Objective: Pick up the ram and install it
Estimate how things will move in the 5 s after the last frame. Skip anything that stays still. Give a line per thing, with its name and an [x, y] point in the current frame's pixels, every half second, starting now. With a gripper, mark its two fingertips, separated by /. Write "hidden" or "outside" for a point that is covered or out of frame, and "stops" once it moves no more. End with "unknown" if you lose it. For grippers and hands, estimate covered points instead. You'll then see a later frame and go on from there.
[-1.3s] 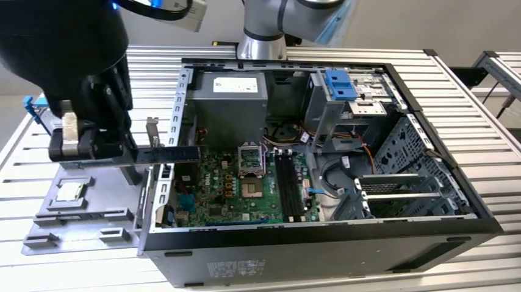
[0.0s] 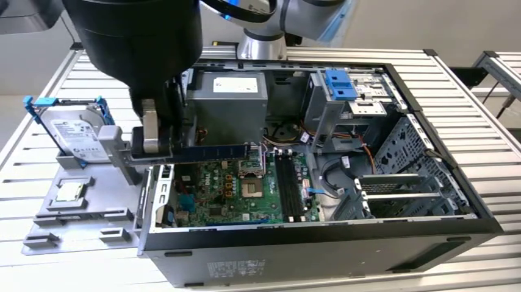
blue RAM stick: [186, 155] [207, 154] [227, 153] [247, 152] [268, 151] [289, 150] [309, 150] [324, 149] [339, 148] [350, 145] [346, 138]
black robot gripper: [184, 156]/[186, 151] [205, 154]/[206, 150] [226, 153]/[226, 148] [247, 152]/[247, 147] [267, 151]/[267, 146] [288, 151]/[287, 146] [307, 150]/[306, 145] [323, 149]/[321, 144] [337, 148]/[335, 143] [349, 145]/[346, 140] [345, 137]/[343, 132]

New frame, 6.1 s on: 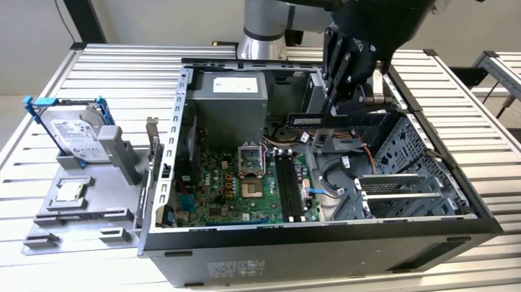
blue RAM stick: [338, 121] [336, 114] [334, 108] [332, 101] stops
black robot gripper: [337, 118]/[335, 114] [335, 112]/[334, 108] [333, 105]/[332, 101] [332, 99]/[330, 95] [331, 96]/[329, 92] stops

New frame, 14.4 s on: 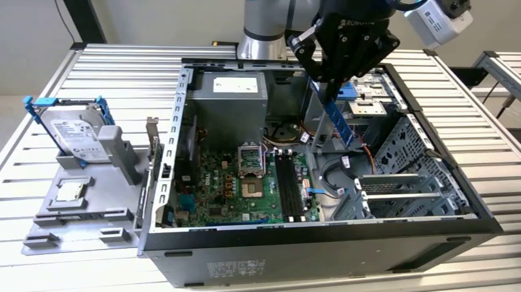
blue RAM stick: [332, 111] [331, 113] [330, 115] [330, 117] [329, 118] [329, 120] [329, 121] [329, 123] stops
black robot gripper: [324, 101]/[330, 100] [323, 103]/[329, 102] [322, 105]/[328, 104] [322, 107]/[328, 106] [322, 108]/[328, 107] [322, 109]/[328, 108] [322, 111]/[328, 110] [322, 112]/[328, 111] stops

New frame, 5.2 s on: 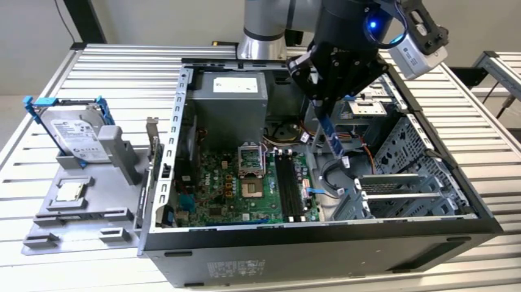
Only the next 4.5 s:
blue RAM stick: [327, 127] [327, 128] [326, 129] [325, 130] [325, 132] [324, 133] [324, 134] stops
black robot gripper: [320, 116]/[326, 115] [319, 117]/[326, 116] [319, 118]/[325, 117] [318, 120]/[325, 119] [318, 122]/[324, 121] [317, 123]/[324, 122] [317, 125]/[324, 124] [317, 126]/[323, 125] stops

